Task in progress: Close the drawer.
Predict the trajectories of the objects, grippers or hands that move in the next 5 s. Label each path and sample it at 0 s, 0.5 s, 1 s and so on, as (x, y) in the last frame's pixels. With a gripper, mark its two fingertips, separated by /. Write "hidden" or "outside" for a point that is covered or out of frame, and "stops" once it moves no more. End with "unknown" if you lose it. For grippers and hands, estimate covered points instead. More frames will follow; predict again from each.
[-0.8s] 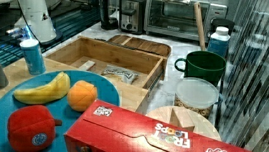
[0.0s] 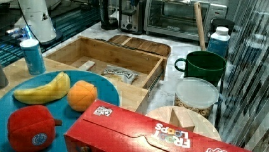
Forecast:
wooden drawer with black handle: (108, 70) (108, 70) (108, 70) (108, 70) (108, 70) (107, 70) (104, 73) (101, 76) (95, 82) (83, 95) (75, 103)
robot gripper: outside (128, 5)/(129, 5) (136, 6)/(138, 6) (138, 15)/(140, 14) (137, 28)/(139, 28) (135, 40)/(137, 40) (128, 45)/(130, 44) (121, 50)/(123, 49) (113, 56)/(115, 55) (103, 64)/(106, 63) (97, 69)/(100, 69)

